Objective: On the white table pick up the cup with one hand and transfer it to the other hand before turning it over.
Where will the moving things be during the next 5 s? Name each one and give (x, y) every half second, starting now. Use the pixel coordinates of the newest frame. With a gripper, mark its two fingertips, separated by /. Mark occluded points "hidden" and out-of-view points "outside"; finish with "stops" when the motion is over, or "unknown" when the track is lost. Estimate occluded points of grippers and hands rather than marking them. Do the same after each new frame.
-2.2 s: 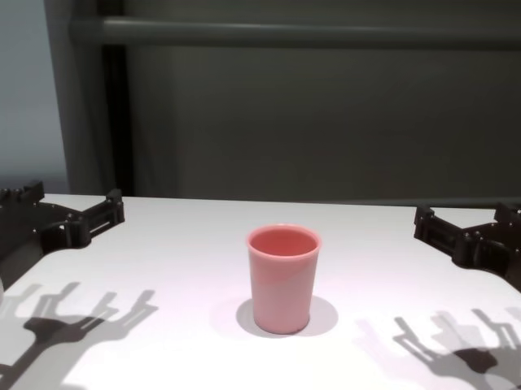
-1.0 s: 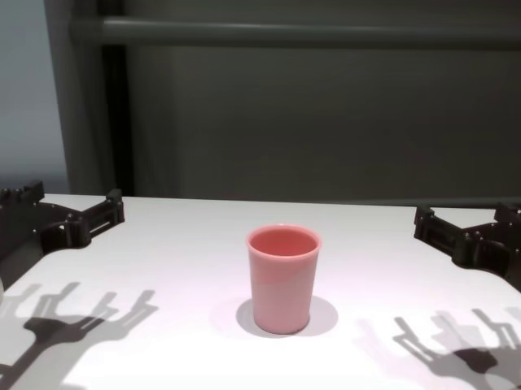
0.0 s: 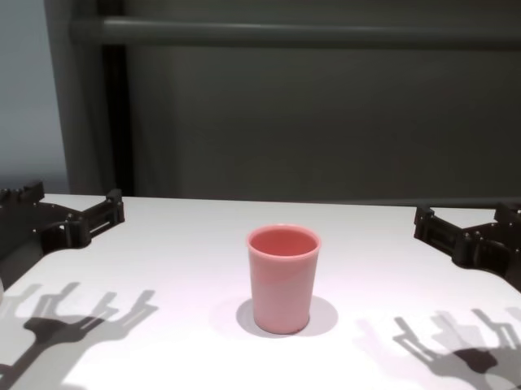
robot's left gripper: (37, 182)/(110, 189) (37, 182)/(110, 189) (37, 182)/(110, 189) (37, 182)/(110, 189) (36, 181)/(109, 188) (36, 169)/(108, 181) (33, 132)/(104, 159) (50, 80)/(112, 132) (96, 68)/(139, 135) (153, 74)/(174, 151) (197, 96)/(191, 179)

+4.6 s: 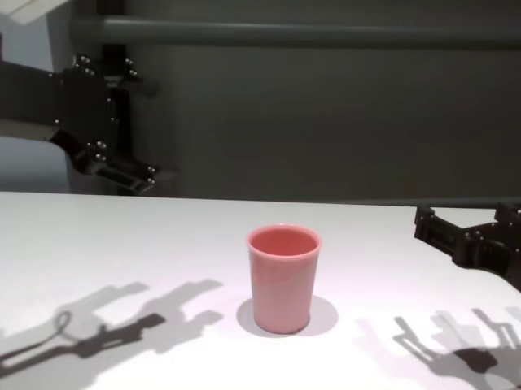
robot's left gripper: (163, 77)/(180, 156) (203, 103)/(192, 186) (231, 137)/(198, 216) (255, 166)/(210, 239) (276, 185)/(225, 253) (289, 200)/(235, 264) (298, 218)/(242, 279) (301, 236)/(246, 295) (300, 250)/(244, 309) (302, 254)/(247, 313) (301, 255)/(249, 311)

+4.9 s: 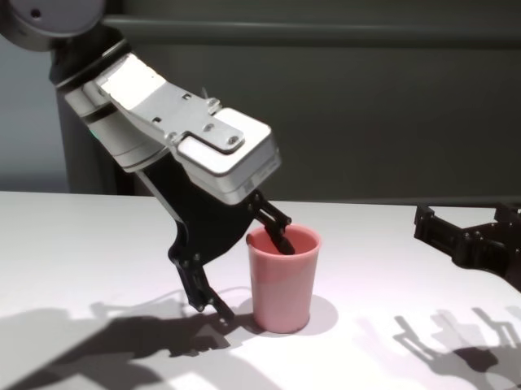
pink plastic cup: (282, 278) (282, 278) (281, 273) (279, 266) (281, 248) (286, 222) (291, 197) (296, 133) (300, 69) (307, 24) (328, 54)
robot's left gripper: (302, 254)/(248, 312) (297, 261)/(254, 306) (287, 270)/(263, 295) (277, 276)/(269, 284) (275, 276)/(271, 280) (286, 255)/(282, 260) (290, 208)/(287, 213) (288, 128)/(287, 134) (290, 35)/(291, 39) (303, 16)/(306, 19) (322, 38)/(325, 40)

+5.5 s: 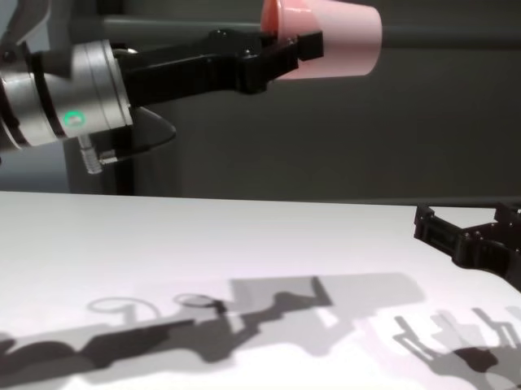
pink plastic cup: (321, 36) (320, 17) (320, 7) (322, 2) stops
robot's left gripper: (320, 23)/(322, 25) outside outside outside outside stops
robot's right gripper: (426, 210)/(502, 207) (426, 210)/(502, 207) (426, 210)/(502, 207) (426, 210)/(502, 207) (426, 210)/(502, 207) (423, 207)/(498, 206) (417, 183)/(488, 191) (438, 141)/(501, 164) (475, 97)/outside (497, 69)/outside (498, 42)/(518, 105)

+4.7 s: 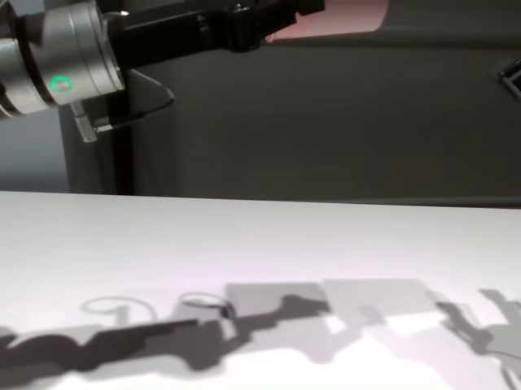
robot's right gripper: (500, 59)/outside (492, 30)/(508, 95) (467, 3)/(478, 71) outside/(449, 56) outside/(424, 43) outside/(411, 34) outside/(408, 31) outside/(418, 26) outside/(419, 22) outside/(398, 23) outside/(378, 17)

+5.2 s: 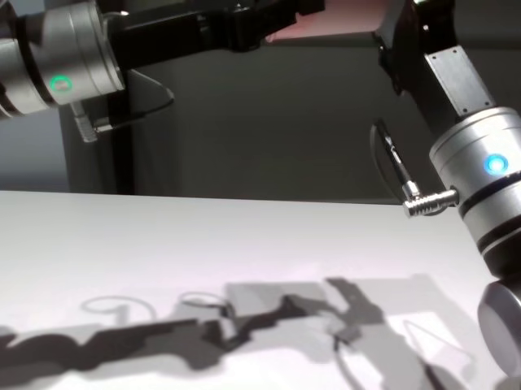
robot's right gripper: outside/(371, 13) outside/(356, 4) outside outside/(344, 2) outside/(343, 8) outside/(343, 8) outside/(344, 6) outside stops

